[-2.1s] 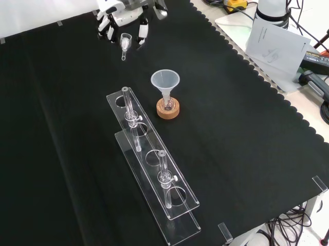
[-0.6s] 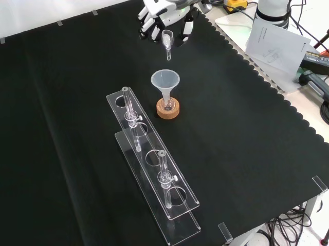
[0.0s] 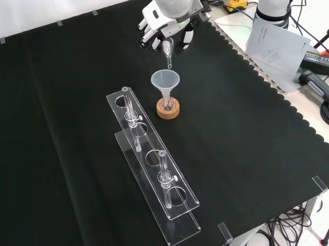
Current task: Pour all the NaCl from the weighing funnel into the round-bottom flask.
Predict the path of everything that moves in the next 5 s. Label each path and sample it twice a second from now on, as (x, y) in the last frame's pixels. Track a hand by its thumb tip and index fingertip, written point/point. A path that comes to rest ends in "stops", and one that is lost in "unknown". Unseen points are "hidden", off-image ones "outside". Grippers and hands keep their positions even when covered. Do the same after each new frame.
glass weighing funnel: (168, 50) (170, 52) (170, 54) (167, 54) (167, 54) (167, 55) (166, 55) (165, 56) stops

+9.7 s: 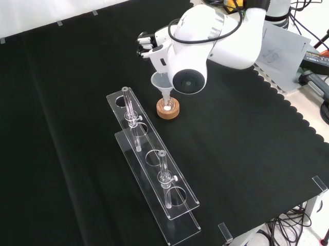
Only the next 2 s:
glass weighing funnel: (162, 60) (164, 57) (163, 53) (161, 46) (159, 41)
white five-fingered robot hand: (172, 56)/(153, 55) (174, 55)/(154, 54) (173, 52)/(153, 51) (173, 46)/(151, 44) (170, 43)/(149, 40)

